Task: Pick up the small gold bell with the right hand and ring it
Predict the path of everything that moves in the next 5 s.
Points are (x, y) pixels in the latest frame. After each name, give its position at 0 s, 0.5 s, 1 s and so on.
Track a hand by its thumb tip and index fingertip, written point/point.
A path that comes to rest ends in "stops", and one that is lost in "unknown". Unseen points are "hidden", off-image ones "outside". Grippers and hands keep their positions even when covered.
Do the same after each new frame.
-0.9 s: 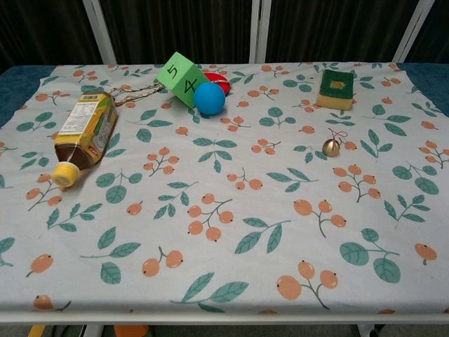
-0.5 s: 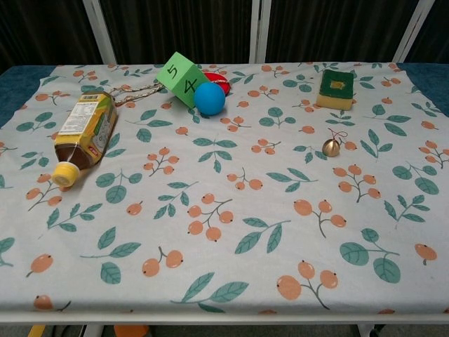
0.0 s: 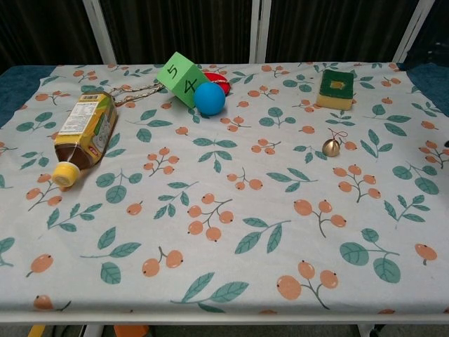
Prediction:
small gold bell: (331, 147) (331, 147) (331, 147) (331, 147) (331, 147) (331, 147) (332, 131) (323, 111) (332, 107) (343, 107) (341, 108)
five-fingered robot hand: (445, 145)/(401, 68) (365, 147)/(322, 97) (349, 147)/(320, 117) (340, 143)/(324, 128) (336, 143)/(329, 134) (336, 141)/(331, 136) (337, 124)/(335, 119) (333, 103)/(330, 98) (342, 99)/(339, 94) (352, 99)/(350, 94) (350, 100)/(348, 96)

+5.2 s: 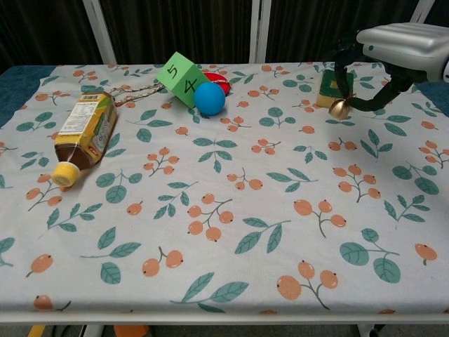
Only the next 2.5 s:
small gold bell: (340, 109) (333, 100) (339, 121) (337, 148) (337, 152) (337, 153)
five-fingered robot hand: (348, 101)/(347, 96) (341, 93)/(340, 88) (348, 113)/(345, 108) (346, 141)/(341, 135) (351, 148)/(331, 131) (417, 143)/(385, 77)

